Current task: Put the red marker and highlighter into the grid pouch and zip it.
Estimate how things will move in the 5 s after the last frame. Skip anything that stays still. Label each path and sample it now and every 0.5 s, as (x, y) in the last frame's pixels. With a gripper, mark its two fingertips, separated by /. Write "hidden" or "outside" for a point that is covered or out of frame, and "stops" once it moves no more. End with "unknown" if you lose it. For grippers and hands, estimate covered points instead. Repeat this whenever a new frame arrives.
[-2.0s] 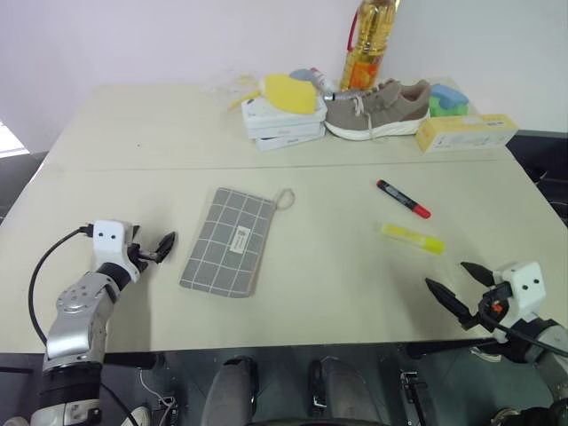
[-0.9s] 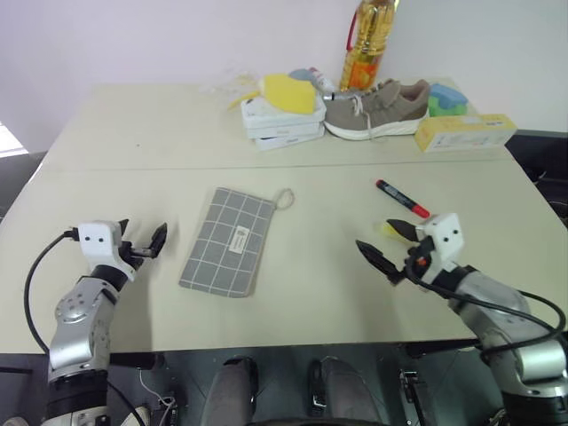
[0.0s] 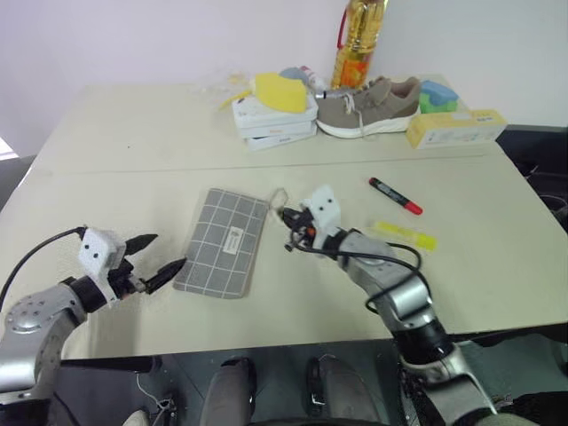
gray grid pouch: (222, 243) (218, 245) (218, 245) (218, 245) (213, 238) (209, 232) (215, 233) (237, 224) (254, 211) (257, 211) (259, 210)
left gripper: (158, 235)/(187, 258) (201, 252)/(219, 295) (205, 275)/(217, 319) (225, 260)/(238, 303) (225, 276)/(224, 286) (219, 262)/(219, 272) (225, 261)/(224, 272) (235, 246)/(238, 252) (241, 230)/(245, 236) stops
right gripper: (278, 213)/(284, 209) (257, 222)/(265, 209) (257, 222)/(265, 210) (258, 224)/(266, 212) (255, 225)/(263, 215) (257, 225)/(264, 214) (257, 217)/(264, 209) (287, 208)/(293, 203) (303, 199)/(309, 196) (312, 195)/(317, 192) (307, 196)/(313, 191)

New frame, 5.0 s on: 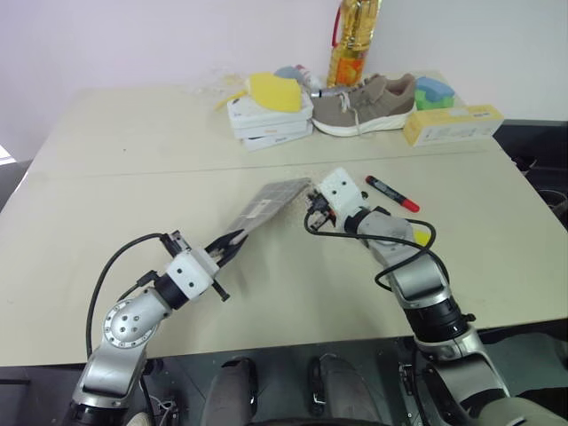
gray grid pouch: (259, 210) (267, 206) (281, 197) (298, 188) (304, 186) (307, 199) (309, 214) (310, 207) (309, 201) stops
yellow highlighter: (399, 232) (399, 232) (399, 232) (399, 232) (399, 232) hidden (406, 234) (400, 232) (389, 219) (380, 216) (375, 214)
left gripper: (245, 229)/(248, 235) (249, 223)/(252, 229) (263, 214)/(265, 221) (283, 202)/(287, 209) (288, 197)/(291, 203) (286, 213)/(289, 220) (283, 233)/(286, 239) (280, 223)/(282, 229) (275, 214)/(279, 220) stops
right gripper: (307, 196)/(313, 191) (301, 200)/(306, 197) (279, 216)/(283, 212) (266, 228)/(270, 223) (267, 237)/(278, 217) (325, 245)/(346, 218) (395, 248)/(422, 228) (401, 249)/(420, 236) (396, 239)/(410, 227) (388, 237)/(402, 225) (382, 235)/(396, 223)

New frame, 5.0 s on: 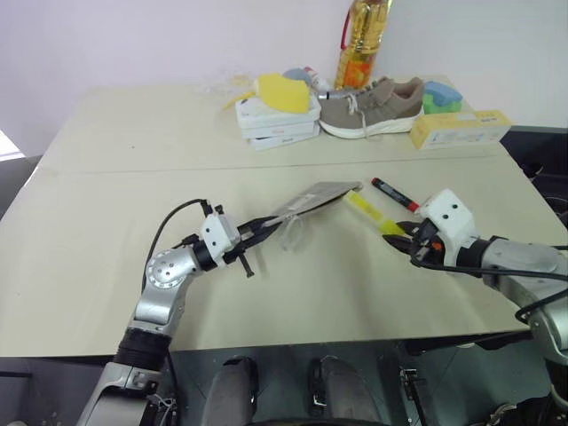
gray grid pouch: (311, 201) (311, 203) (312, 207) (319, 225) (318, 237) (314, 219) (314, 206) (316, 203) stops
yellow highlighter: (375, 214) (373, 216) (372, 221) (363, 238) (348, 256) hidden hidden hidden hidden hidden hidden
red and black marker: (399, 196) (399, 196) (399, 196) (399, 196) (399, 196) (399, 196) (399, 197) (404, 199) (382, 223) (382, 224) (385, 218)
left gripper: (279, 217)/(281, 223) (280, 219)/(282, 225) (281, 224)/(283, 231) (293, 241)/(294, 249) (300, 246)/(301, 254) (278, 219)/(281, 226) (272, 209)/(275, 214) (275, 209)/(278, 214) (279, 209)/(282, 216) (284, 209)/(288, 215) (282, 214)/(285, 220)
right gripper: (382, 235)/(396, 223) (382, 237)/(395, 225) (381, 241)/(393, 228) (373, 254)/(382, 238) (356, 257)/(364, 234) (375, 221)/(401, 189) (399, 206)/(424, 191) (408, 211)/(423, 201) (392, 238)/(401, 227) (390, 237)/(399, 227) (393, 232)/(402, 221)

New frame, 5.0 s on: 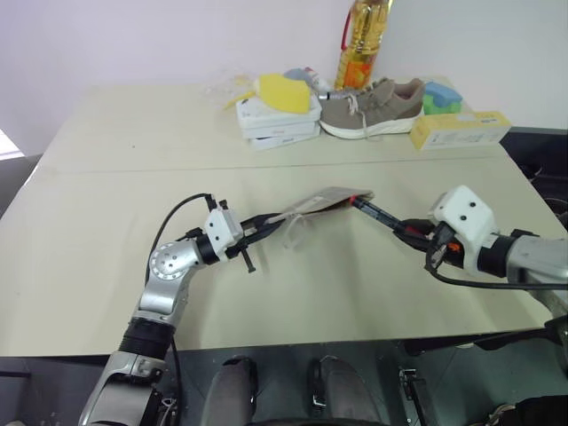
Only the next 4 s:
gray grid pouch: (319, 203) (321, 206) (323, 217) (327, 235) (342, 209) (335, 201) (335, 202) (334, 210) (330, 235)
red and black marker: (385, 218) (380, 221) (365, 230) (344, 247) (342, 209) hidden hidden hidden hidden
left gripper: (282, 214)/(285, 220) (287, 220)/(289, 227) (293, 232)/(295, 239) (302, 248)/(302, 256) (299, 207)/(302, 213) (304, 198)/(308, 203) (304, 197)/(307, 203) (290, 200)/(295, 205) (253, 217)/(270, 240)
right gripper: (393, 232)/(402, 221) (389, 234)/(398, 224) (374, 242)/(381, 229) (351, 258)/(353, 241) (349, 232)/(373, 191) (308, 221)/(337, 200) (321, 210)/(330, 206) (409, 205)/(416, 202) (403, 247)/(422, 227)

